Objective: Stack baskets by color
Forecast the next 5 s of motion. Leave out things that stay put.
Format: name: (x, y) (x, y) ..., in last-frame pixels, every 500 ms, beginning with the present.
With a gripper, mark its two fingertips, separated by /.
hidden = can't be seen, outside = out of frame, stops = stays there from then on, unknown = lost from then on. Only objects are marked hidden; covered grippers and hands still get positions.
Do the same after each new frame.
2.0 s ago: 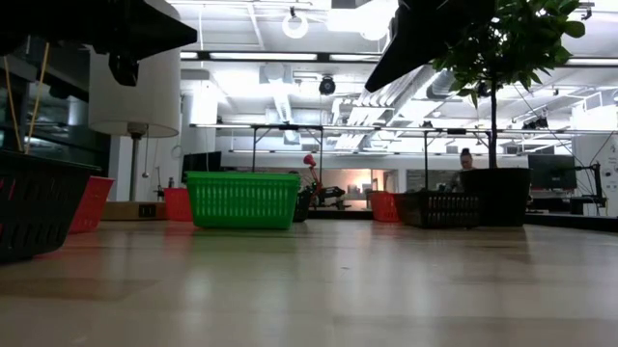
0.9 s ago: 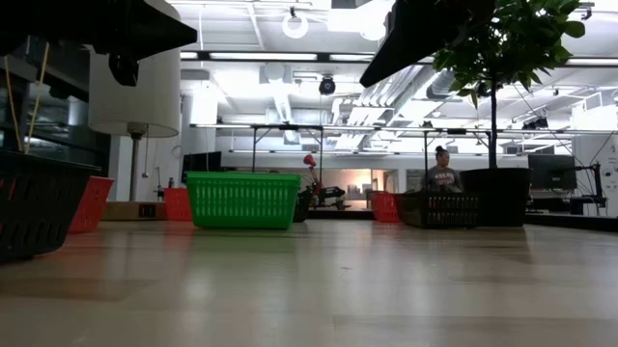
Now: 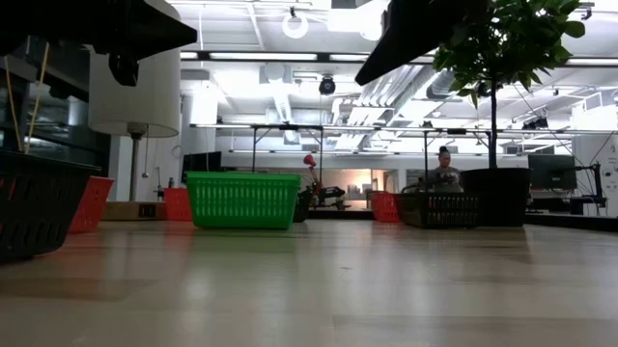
black plastic basket: (436, 209) (436, 209) (436, 209) (436, 209) (436, 209) (429, 197) (394, 152) (320, 131) (278, 158) (264, 168) (259, 194)
robot's right gripper: (359, 84)/(359, 84) (321, 85)/(321, 85) (337, 130)/(337, 130) (427, 149)/(427, 148) (442, 187)/(434, 177) (453, 215)/(445, 208) (407, 149)/(407, 149) (353, 132)/(353, 132) (315, 161)/(315, 161) (301, 169)/(301, 169) (304, 172)/(295, 169)

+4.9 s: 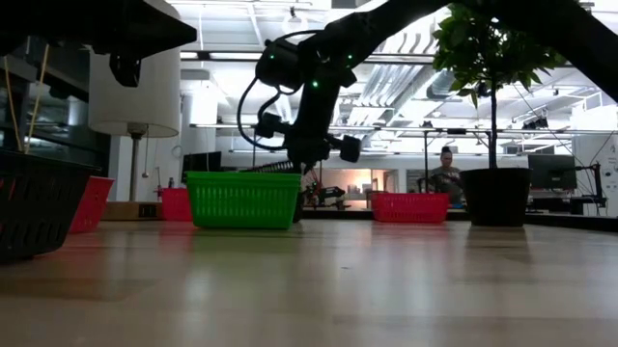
black plastic basket: (261, 186) (258, 202) stops
robot's left gripper: (196, 34)/(196, 34) (196, 34)/(196, 34) (196, 34)/(196, 34) (196, 33)/(196, 33) outside (194, 4)/(194, 4) outside outside outside outside outside
robot's right gripper: (303, 172)/(297, 170) (320, 160)/(306, 155) (363, 166)/(363, 165) (401, 146)/(401, 146) outside outside outside outside outside outside outside

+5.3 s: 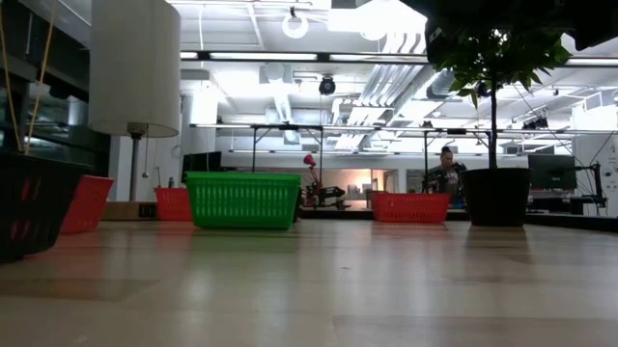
black plastic basket: (258, 202) (258, 202) (258, 202) (258, 202) (261, 203) (266, 203) (270, 203) stops
black plastic basket: (21, 205) (6, 205) (132, 152) (258, 98) (302, 99) (289, 135) (277, 171) (277, 182) (276, 193) (276, 201) (276, 201)
black plastic basket: (258, 206) (258, 206) (258, 206) (258, 206) (261, 206) (266, 207) (270, 207) stops
robot's left gripper: outside outside outside (231, 47)/(231, 47) (255, 118)/(255, 118) (239, 145)/(239, 145) (242, 166)/(242, 166) (247, 166)/(252, 165) (246, 148)/(260, 144) (282, 102)/(294, 91) (284, 32)/(290, 14)
robot's right gripper: outside outside outside outside outside outside outside outside outside (393, 1)/(393, 1) (394, 8)/(394, 8)

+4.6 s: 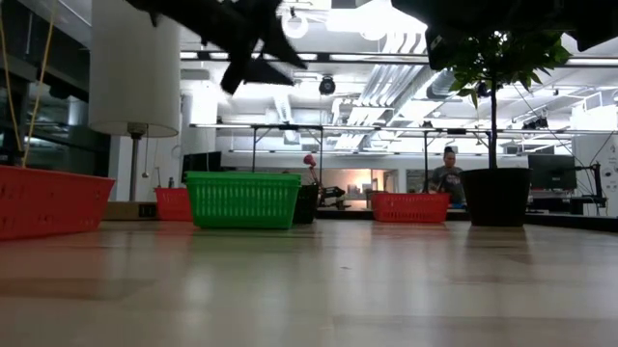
red plastic basket: (44, 202) (44, 202) (44, 202) (44, 202) (44, 202) (46, 200) (56, 186) (76, 164) (138, 109) (190, 122) (211, 152)
robot's left gripper: (293, 85)/(304, 72) (267, 19)/outside (189, 10)/outside (187, 5)/outside (104, 54)/(67, 24) outside outside (41, 177)/(40, 177) (112, 88)/(112, 88) (194, 135)/(194, 135) (210, 157)/(210, 157)
robot's right gripper: (393, 1)/(393, 1) (394, 8)/(394, 8) (390, 10)/(390, 10) (389, 15)/(389, 15) (391, 19)/(391, 19) (391, 21)/(391, 21) (391, 21)/(391, 21) (388, 27)/(388, 27) (388, 30)/(388, 30) (388, 30)/(388, 30) (390, 37)/(390, 37)

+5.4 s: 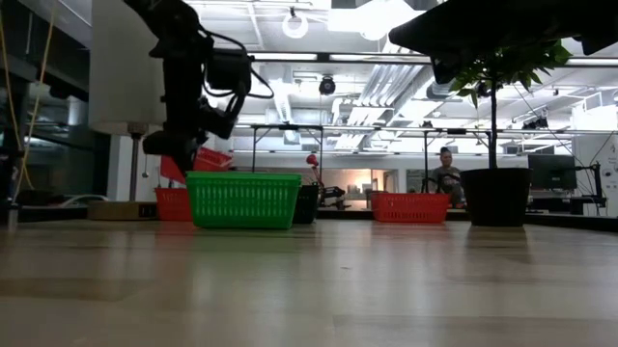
red plastic basket: (197, 168) (198, 171) (196, 181) (195, 200) stops
robot's left gripper: (189, 176)/(189, 176) (190, 181)/(190, 181) (194, 179)/(190, 183) (198, 173)/(191, 182) (234, 140)/(230, 149) (305, 44)/(309, 33) (222, 13)/outside (210, 26)/(206, 5) (208, 14)/outside (208, 7)/outside (208, 9)/outside
robot's right gripper: (390, 37)/(390, 37) (390, 37)/(390, 37) (390, 37)/(390, 37) (388, 37)/(388, 37) (387, 34)/(387, 34) (387, 33)/(387, 33) (387, 33)/(387, 33) (385, 37)/(385, 37) (385, 37)/(385, 37) (369, 81)/(369, 81) (389, 173)/(395, 161)

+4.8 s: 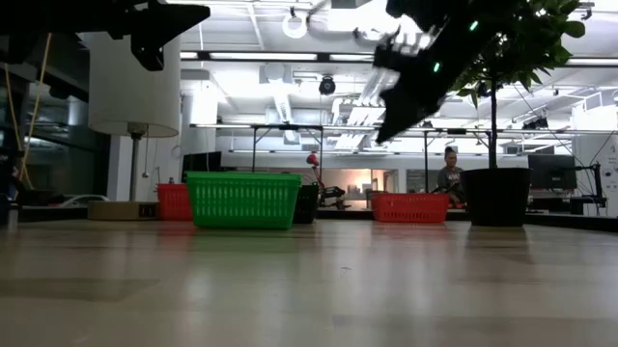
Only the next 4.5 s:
red plastic basket: (409, 207) (409, 207) (408, 207) (408, 206) (389, 185) (337, 133) (275, 120) (224, 136) (208, 144) (206, 148)
robot's left gripper: (208, 9)/outside (208, 9)/outside (208, 9)/outside (208, 9)/outside (208, 8)/outside outside outside outside stops
robot's right gripper: (376, 141)/(382, 137) (401, 196)/(403, 180) (399, 202)/(401, 189) (404, 204)/(405, 202) (397, 191)/(397, 191) (346, 139)/(346, 139) (283, 126)/(283, 126) (247, 155)/(247, 155) (227, 156)/(227, 156) (228, 160)/(228, 160)

